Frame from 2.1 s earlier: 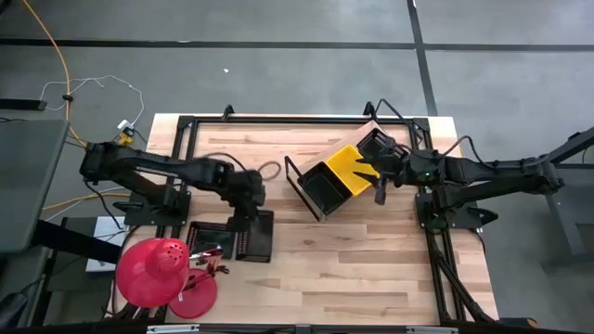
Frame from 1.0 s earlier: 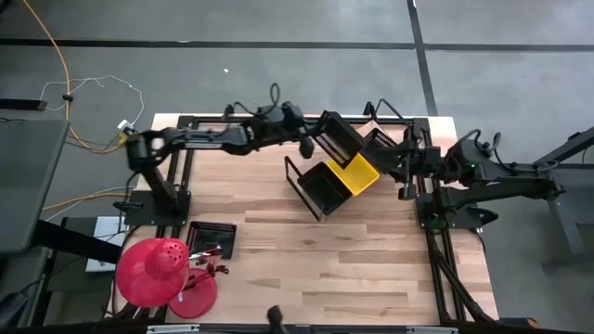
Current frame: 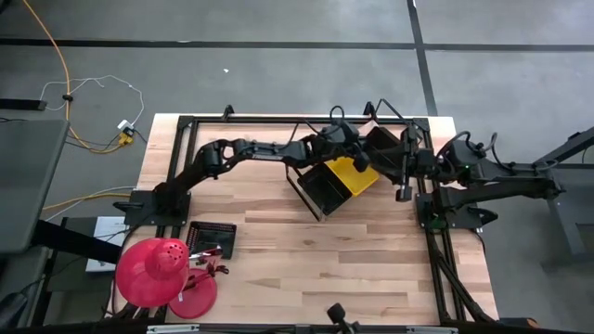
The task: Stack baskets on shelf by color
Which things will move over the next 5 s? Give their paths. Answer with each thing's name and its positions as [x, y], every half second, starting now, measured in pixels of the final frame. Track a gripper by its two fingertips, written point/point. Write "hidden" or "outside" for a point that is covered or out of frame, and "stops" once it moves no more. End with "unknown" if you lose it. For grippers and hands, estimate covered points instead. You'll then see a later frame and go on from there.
robot's left gripper: [370, 138]/[370, 138] [370, 140]/[370, 140] [367, 135]/[370, 140] [365, 130]/[372, 139] [364, 122]/[368, 132] [339, 122]/[339, 122] [320, 151]/[320, 151] stops
robot's right gripper: [372, 165]/[373, 153] [370, 166]/[371, 154] [369, 166]/[370, 154] [369, 166]/[370, 154] [367, 161]/[370, 152] [381, 150]/[382, 149] [386, 153]/[386, 153] [392, 156]/[392, 156] [392, 155]/[392, 155] [383, 169]/[383, 169] [395, 142]/[395, 142]

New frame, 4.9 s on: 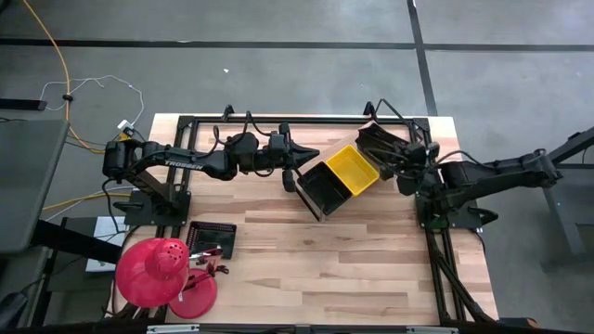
robot's left gripper: [320, 152]/[320, 152] [320, 153]/[320, 153] [320, 154]/[320, 154] [320, 158]/[320, 158] [321, 160]/[321, 160] [321, 160]/[321, 160] [321, 161]/[321, 161] [311, 170]/[311, 170] [268, 201]/[268, 201] [247, 208]/[247, 219] [226, 218]/[225, 231]
robot's right gripper: [393, 143]/[393, 143] [391, 147]/[391, 147] [385, 153]/[385, 153] [381, 157]/[381, 157] [375, 157]/[375, 157] [376, 144]/[376, 144] [377, 146]/[377, 146] [387, 152]/[387, 152] [378, 151]/[378, 151] stops

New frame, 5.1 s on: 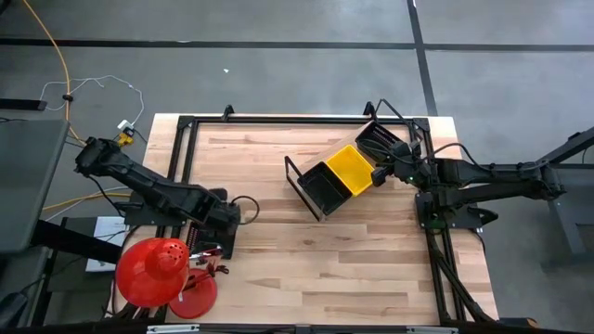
black plastic basket: [211, 240] [211, 240] [219, 230] [236, 184] [258, 139] [298, 132] [330, 126] [333, 125] [335, 124] [341, 122] [361, 131]
robot's left gripper: [225, 219]/[225, 233] [221, 218]/[220, 231] [225, 219]/[225, 220] [240, 171]/[240, 172] [240, 127]/[240, 127] [293, 111]/[293, 111] [317, 115]/[317, 115] [319, 116]/[320, 116] [320, 112]/[327, 119] [313, 113]/[322, 122] [301, 117]/[311, 128]
robot's right gripper: [377, 152]/[377, 152] [377, 153]/[377, 153] [377, 152]/[377, 152] [370, 151]/[370, 151] [356, 151]/[356, 151] [350, 144]/[352, 141] [339, 128]/[345, 119] [341, 117]/[342, 115] [344, 114]/[344, 114] [348, 111]/[348, 111] [375, 111]/[375, 111]

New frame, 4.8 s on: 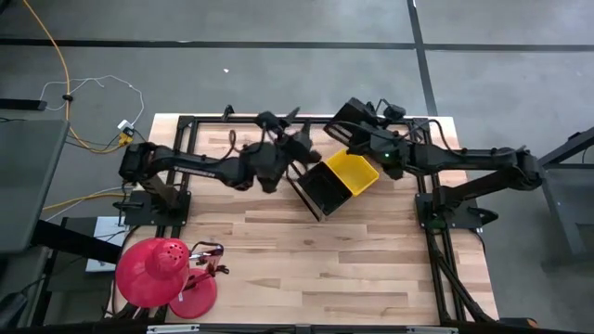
black plastic basket: [351, 122] [377, 145] [386, 144] [385, 148] stops
robot's left gripper: [299, 106]/[309, 115] [300, 136]/[307, 150] [303, 155]/[307, 170] [302, 161]/[306, 176] [294, 159]/[298, 174] [291, 158]/[295, 172] [291, 158]/[295, 173] [292, 158]/[295, 173] [288, 154]/[293, 168] [289, 156]/[293, 170] [296, 158]/[298, 172]
robot's right gripper: [363, 110]/[363, 110] [386, 118]/[386, 118] [385, 122]/[385, 122] [379, 125]/[379, 125] [371, 134]/[371, 134] [368, 134]/[368, 134] [370, 134]/[369, 131] [375, 134]/[373, 127] [374, 140]/[374, 136] [362, 125]/[362, 125] [370, 121]/[371, 121]

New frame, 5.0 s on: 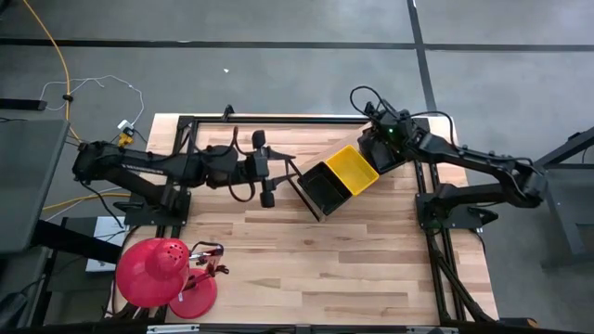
robot's left gripper: [296, 158]/[298, 172] [296, 159]/[297, 173] [292, 166]/[293, 179] [267, 171]/[267, 172] [246, 184]/[246, 184] [238, 186]/[238, 186] [237, 189]/[237, 189] stops
robot's right gripper: [370, 121]/[371, 121] [369, 127]/[369, 127] [365, 146]/[365, 146] [360, 155]/[360, 155] [359, 157]/[359, 157] [366, 162]/[366, 162] [381, 165]/[381, 165] [371, 177]/[371, 177] [368, 186]/[368, 186] [368, 200]/[368, 200] [373, 198]/[373, 198]

